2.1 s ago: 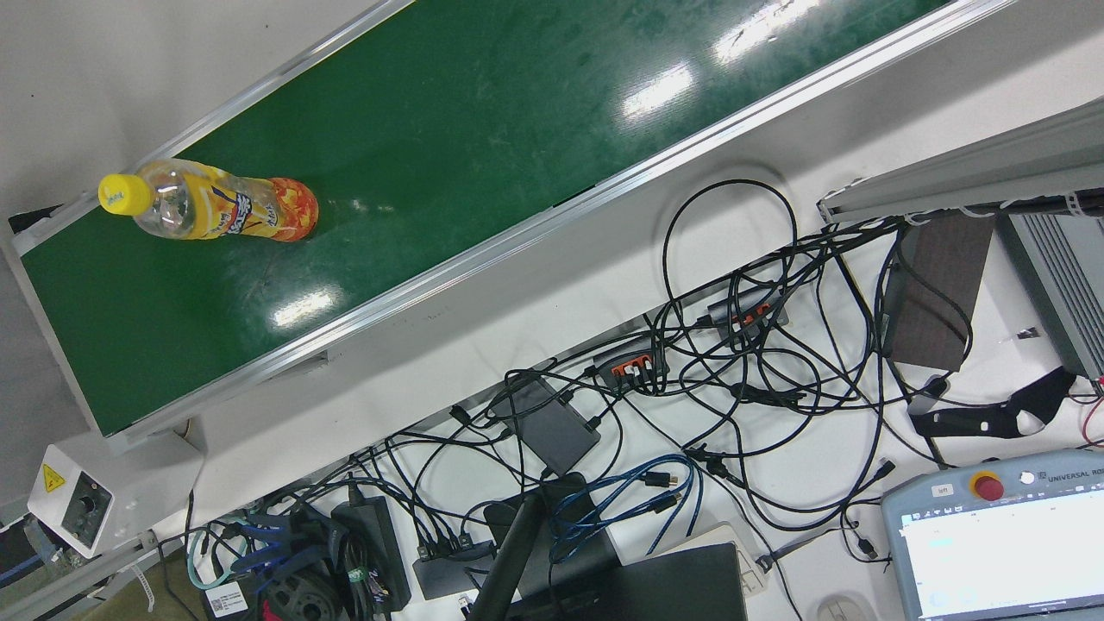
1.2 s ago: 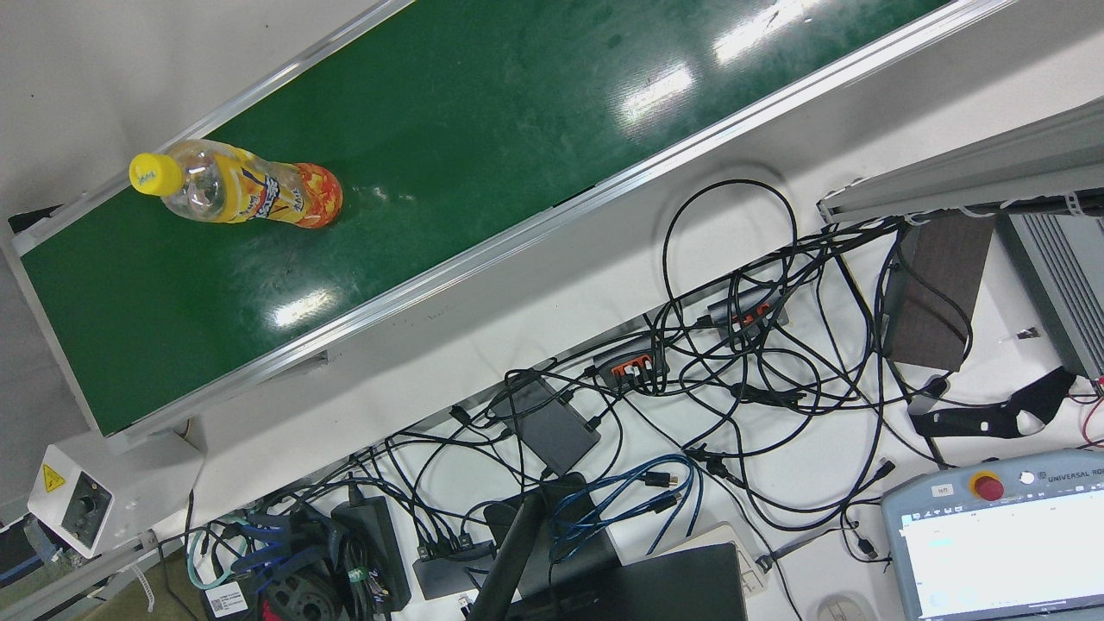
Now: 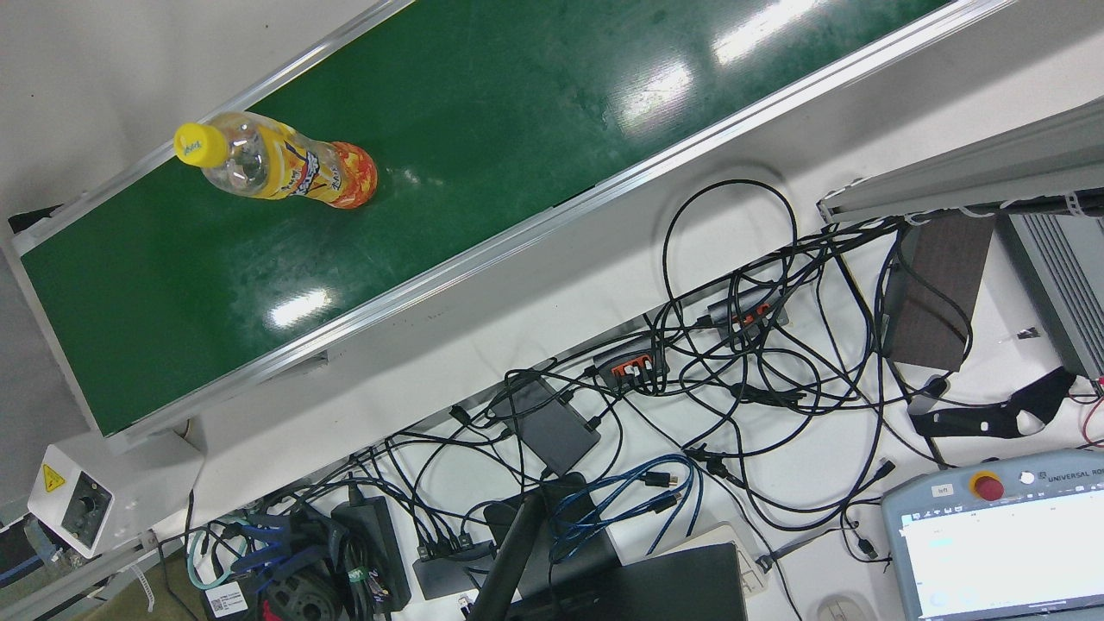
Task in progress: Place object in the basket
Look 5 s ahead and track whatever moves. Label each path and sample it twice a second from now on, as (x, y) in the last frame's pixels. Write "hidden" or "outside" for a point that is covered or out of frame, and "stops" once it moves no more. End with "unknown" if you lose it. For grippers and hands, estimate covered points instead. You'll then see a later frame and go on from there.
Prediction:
iced tea bottle with yellow cap: (279, 162) (299, 149) (319, 136) (339, 124) (359, 110) (383, 95) (409, 81) (432, 68) (455, 56) (477, 44) (497, 32)

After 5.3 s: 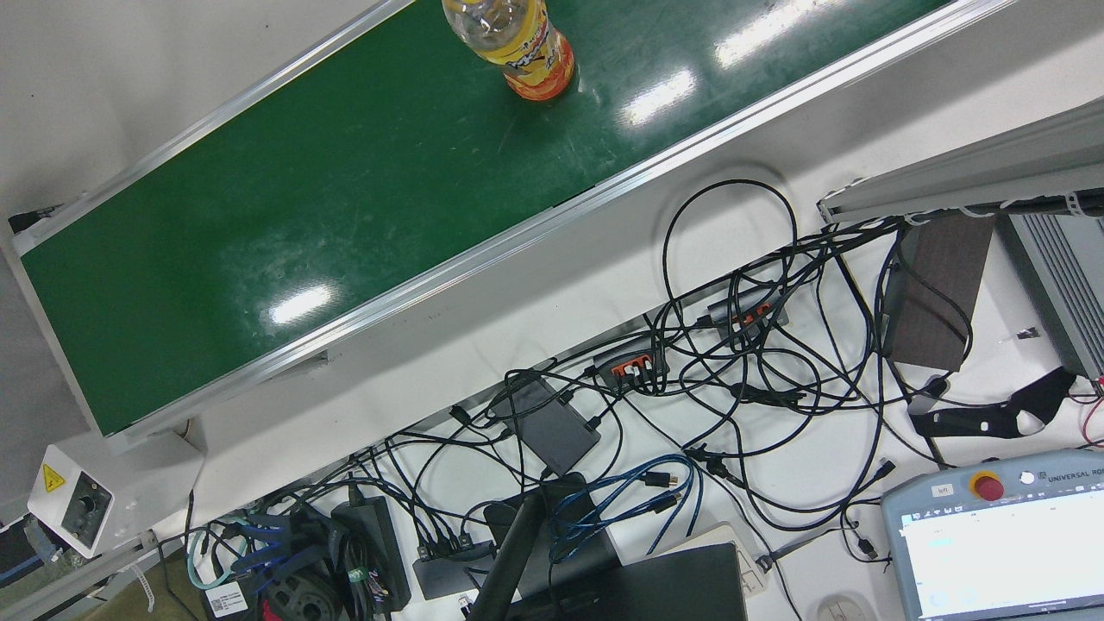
iced tea bottle with yellow cap: (511, 24) (535, 13) (559, 2) (586, 8) (612, 14) (640, 14) (668, 9) (686, 6) (704, 3) hidden hidden

